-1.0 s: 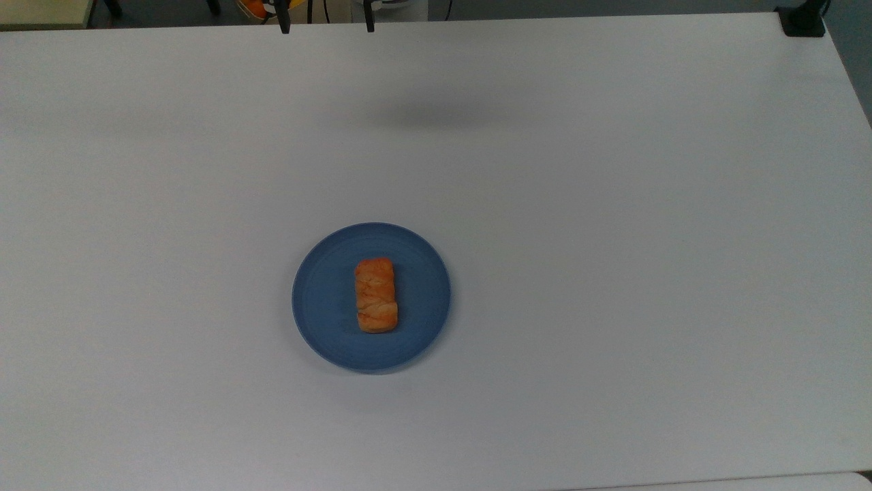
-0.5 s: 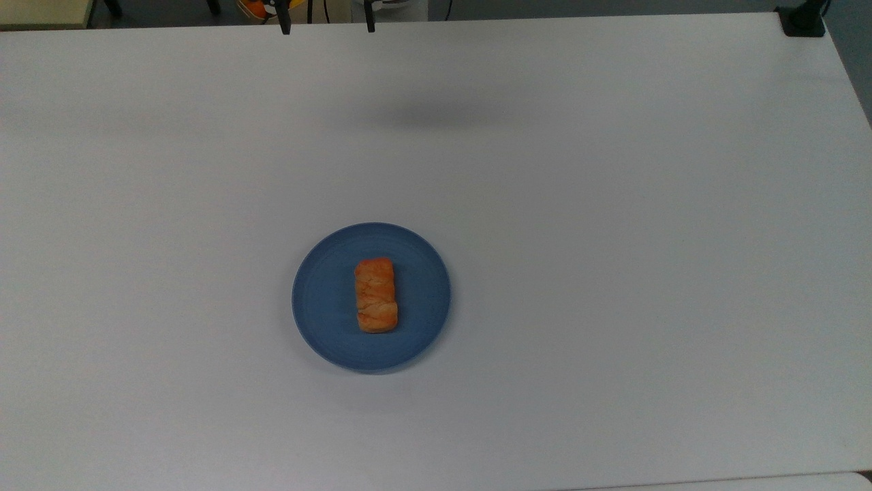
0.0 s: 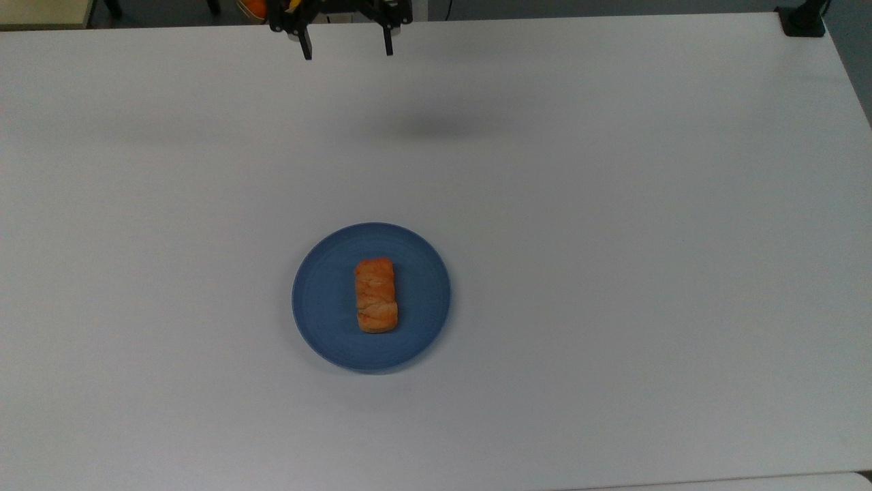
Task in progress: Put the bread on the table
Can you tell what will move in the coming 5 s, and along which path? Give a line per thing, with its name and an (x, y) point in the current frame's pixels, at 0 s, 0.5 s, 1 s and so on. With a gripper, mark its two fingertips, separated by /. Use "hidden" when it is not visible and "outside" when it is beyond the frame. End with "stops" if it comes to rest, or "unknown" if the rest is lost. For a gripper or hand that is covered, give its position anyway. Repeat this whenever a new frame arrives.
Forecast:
orange-brown bread: (376, 295) (376, 295) (376, 295) (376, 295) (376, 295) (381, 295) (371, 296) (342, 245) (338, 152) (336, 89) (341, 87)
black two-finger robot gripper: (308, 59)/(390, 55) (313, 160)/(390, 157) (320, 251)/(391, 249) (335, 294)/(404, 292) (350, 301)/(419, 298) (359, 306)/(406, 303) (357, 306)/(385, 303) (328, 254)/(357, 252) (324, 161)/(351, 157) (323, 99)/(347, 93) (329, 98)/(351, 92)

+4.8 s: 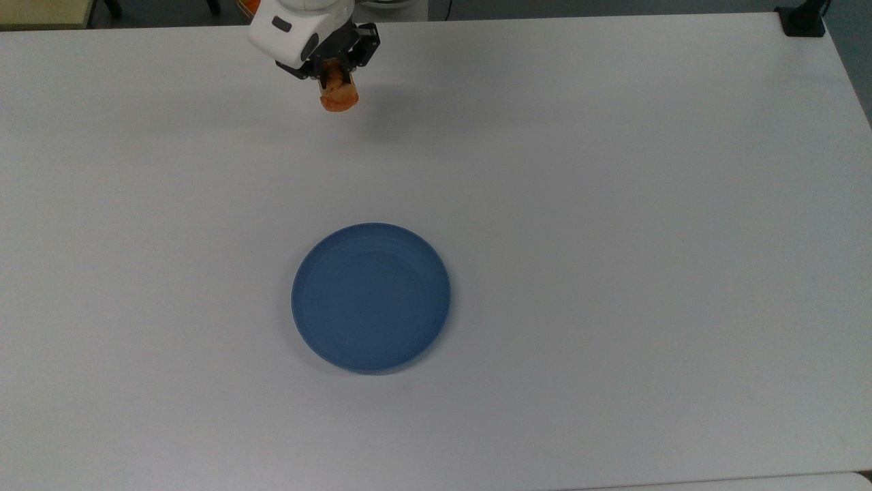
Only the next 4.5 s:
orange-brown bread: (337, 78) (347, 101) (352, 131) stops
black two-finger robot gripper: (324, 89)/(347, 83) (335, 111)/(357, 105) (340, 139)/(361, 134) (332, 140)/(372, 134) (322, 128)/(381, 121) (313, 76)/(385, 73) (314, 29)/(393, 30) (314, 17)/(397, 16) (302, 28)/(388, 23) (296, 30)/(381, 25)

